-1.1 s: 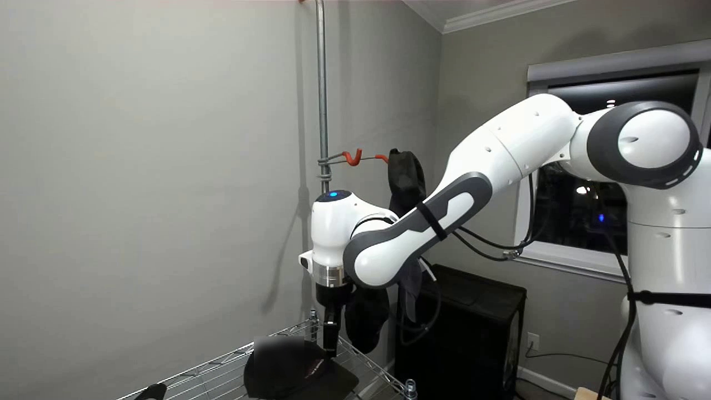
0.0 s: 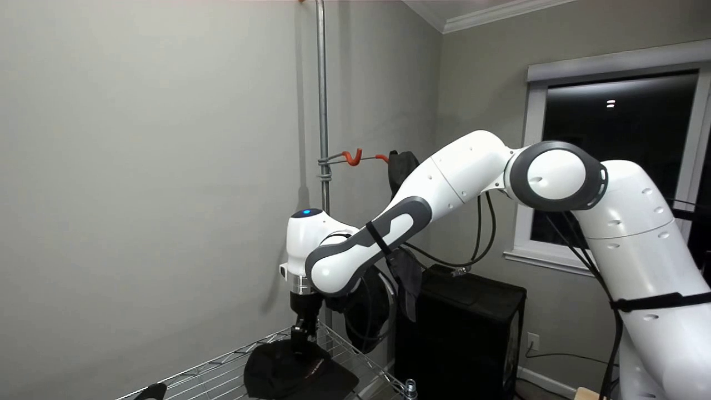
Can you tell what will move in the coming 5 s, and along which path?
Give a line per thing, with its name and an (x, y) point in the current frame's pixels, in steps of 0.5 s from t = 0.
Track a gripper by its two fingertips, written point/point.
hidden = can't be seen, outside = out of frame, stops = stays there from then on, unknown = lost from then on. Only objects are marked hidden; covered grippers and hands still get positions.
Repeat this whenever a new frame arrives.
black cap with lettering: (297, 372) (297, 372) (295, 371) (287, 360) (291, 300) (312, 228) (338, 179) (359, 148) (370, 149) (372, 163) (371, 170)
gripper: (312, 333)/(302, 357) (307, 348)/(301, 360) (301, 354)/(301, 355) (286, 330)/(286, 331) (286, 266)/(286, 268) (312, 191)/(312, 192) (340, 145)/(340, 146) (363, 114)/(363, 115) (378, 118)/(378, 119) (375, 139)/(374, 140) (378, 149)/(377, 150)

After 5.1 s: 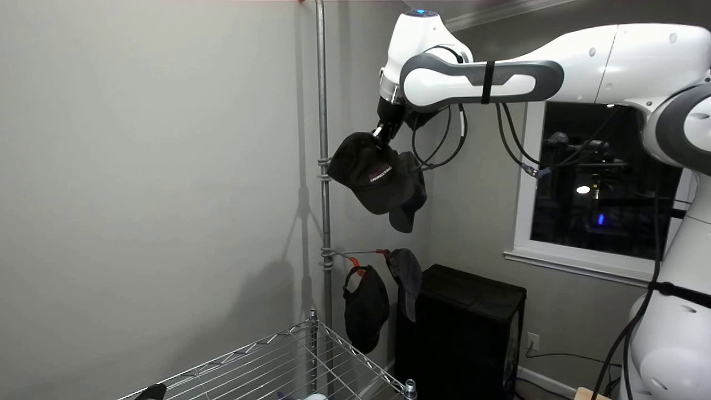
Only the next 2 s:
black cap with lettering: (371, 171) (372, 191) (357, 193) stops
gripper: (382, 153)/(381, 153) (386, 175)/(385, 176) (390, 177)/(385, 182) (404, 172)/(392, 185) (442, 177)/(429, 197)

